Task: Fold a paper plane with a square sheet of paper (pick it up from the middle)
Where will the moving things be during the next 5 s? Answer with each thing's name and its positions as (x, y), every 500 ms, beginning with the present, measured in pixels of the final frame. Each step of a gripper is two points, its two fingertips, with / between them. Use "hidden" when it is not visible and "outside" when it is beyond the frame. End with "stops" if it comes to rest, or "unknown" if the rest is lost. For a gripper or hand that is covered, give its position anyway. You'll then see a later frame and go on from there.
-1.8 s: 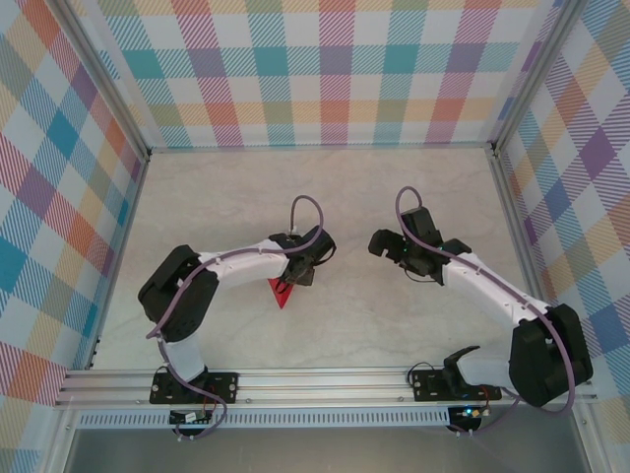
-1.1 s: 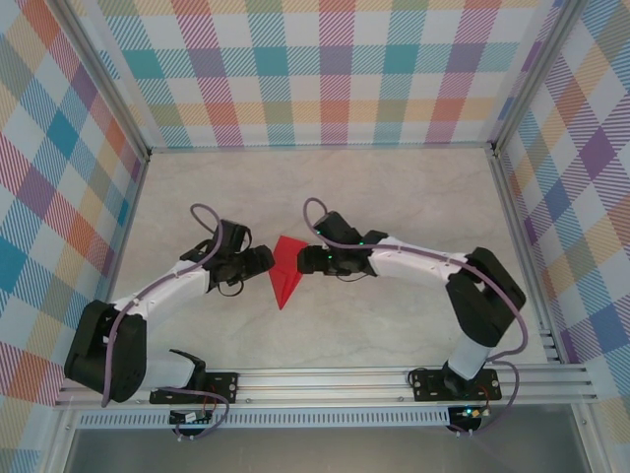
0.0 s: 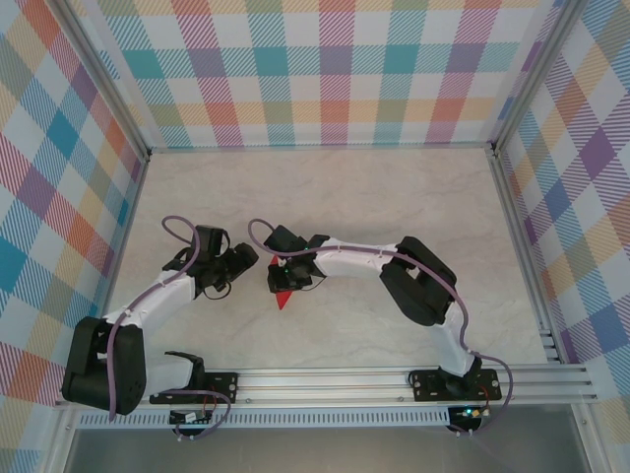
red folded paper: (287, 267) (291, 272) (306, 269) (308, 267) (310, 268) (311, 267) (312, 266) (312, 264) (297, 254) (282, 259) (290, 253)
robot's left gripper: (232, 274)/(252, 258) (242, 277)/(261, 261) (272, 275)/(283, 266) (283, 278)/(292, 271) (287, 279)/(296, 272) (294, 278)/(300, 272) (298, 273)/(301, 271) (299, 271)/(299, 271) (290, 262)/(290, 262) (280, 264)/(280, 264) (281, 269)/(281, 269)
robot's right gripper: (274, 288)/(281, 287) (285, 292)/(291, 290) (301, 288)/(306, 287) (302, 275)/(306, 275) (311, 278)/(315, 278) (313, 277)/(317, 278) (313, 277)/(317, 278) (319, 268)/(332, 269) (327, 262)/(356, 257) (324, 259)/(352, 248) (306, 279)/(324, 262)

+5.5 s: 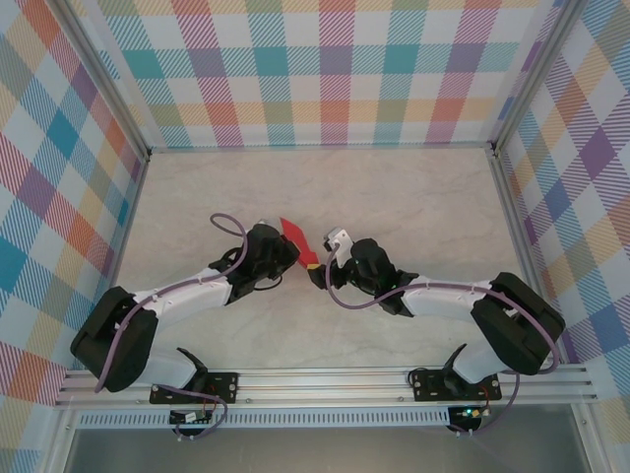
red folded paper: (298, 246) (293, 258) (292, 260) (292, 258) (285, 259) (284, 260) (284, 259) (285, 258) (285, 259) (285, 259) (291, 257)
robot's left gripper: (296, 251)/(297, 251) (288, 268)/(288, 268) (283, 274)/(284, 273) (284, 269)/(284, 269) (282, 267)/(284, 264) (272, 267)/(277, 262) (275, 268)/(275, 267) (275, 268)/(275, 267) (274, 268)/(275, 268) (272, 268)/(275, 265) (250, 266)/(260, 254)
robot's right gripper: (310, 266)/(329, 249) (312, 269)/(327, 255) (298, 297)/(308, 280) (291, 289)/(297, 278) (294, 282)/(296, 278) (296, 285)/(299, 281) (291, 286)/(298, 273) (286, 281)/(292, 271) (286, 283)/(292, 271) (285, 277)/(287, 273) (293, 272)/(294, 272)

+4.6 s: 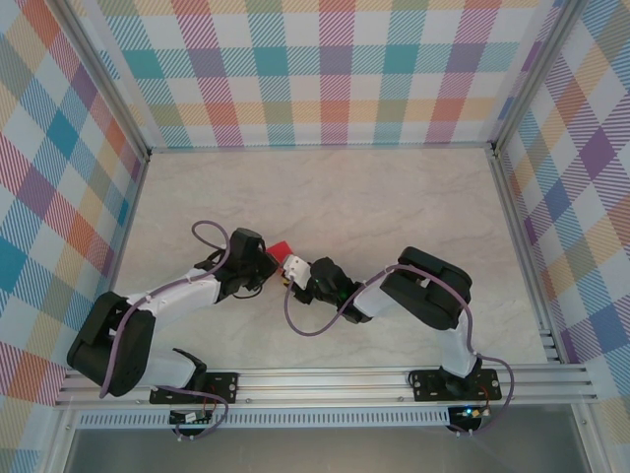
red folded paper: (285, 259) (292, 256) (298, 254) (304, 254) (310, 257) (312, 258) stops
robot's left gripper: (271, 268)/(274, 264) (249, 266)/(260, 254) (254, 264)/(266, 252) (267, 264)/(279, 253) (283, 261)/(291, 255) (295, 258)/(301, 254) (302, 256)/(306, 254) stops
robot's right gripper: (285, 277)/(287, 274) (295, 271)/(296, 271) (305, 262)/(305, 262) (310, 260)/(310, 260) (313, 260)/(313, 260) (314, 264)/(314, 264) (314, 263)/(314, 263) (312, 264)/(313, 264) (310, 264)/(313, 265) (312, 265)/(316, 267) (317, 267)/(318, 268)

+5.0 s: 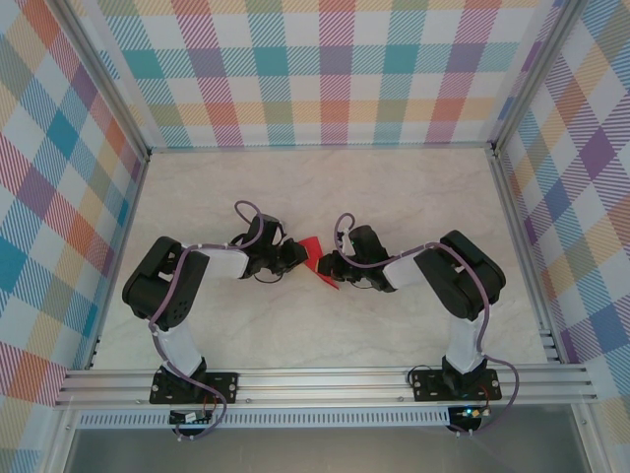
robot's right gripper: (317, 267)/(318, 268) (317, 265)/(320, 266) (317, 264)/(322, 265) (322, 265)/(327, 266) (323, 266)/(326, 267) (322, 266)/(324, 267) (321, 266)/(323, 267) (321, 266)/(323, 266) (319, 264)/(324, 267) (323, 265)/(330, 268) (326, 270)/(330, 271)

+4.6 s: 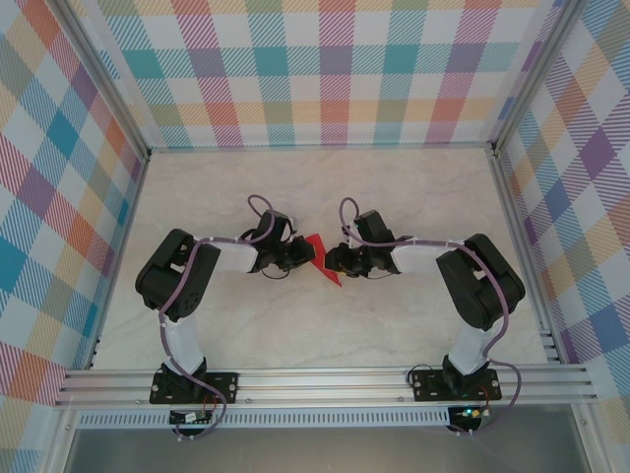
robot's left gripper: (313, 257)/(316, 256) (313, 257)/(316, 256) (314, 257)/(317, 255) (317, 255)/(322, 252) (324, 263)/(329, 261) (322, 267)/(325, 266) stops
robot's right gripper: (324, 266)/(330, 269) (327, 271)/(330, 272) (331, 272)/(331, 273) (332, 273)/(332, 273) (332, 274)/(332, 274) (331, 274)/(331, 274) (330, 273)/(332, 274) (331, 273)/(334, 275) (334, 279)/(335, 279) (336, 268)/(341, 270) (333, 274)/(338, 275)

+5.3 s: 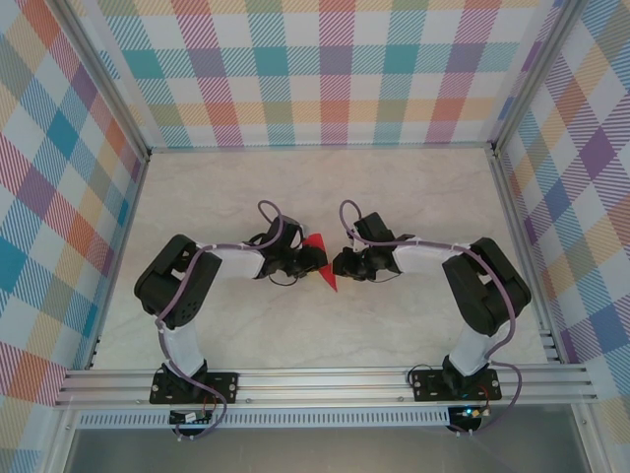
robot's left gripper: (320, 267)/(328, 264) (313, 262)/(324, 258) (313, 262)/(323, 256) (312, 257)/(319, 253) (313, 258)/(317, 256) (312, 257)/(314, 255) (313, 255)/(314, 254) (313, 254)/(313, 254) (312, 254)/(313, 253) (304, 251)/(311, 245) (303, 255)/(311, 250)
robot's right gripper: (333, 272)/(339, 274) (329, 270)/(335, 271) (329, 272)/(335, 273) (322, 271)/(330, 270) (320, 275)/(329, 274) (316, 274)/(328, 271) (315, 272)/(326, 268) (315, 273)/(324, 269) stops

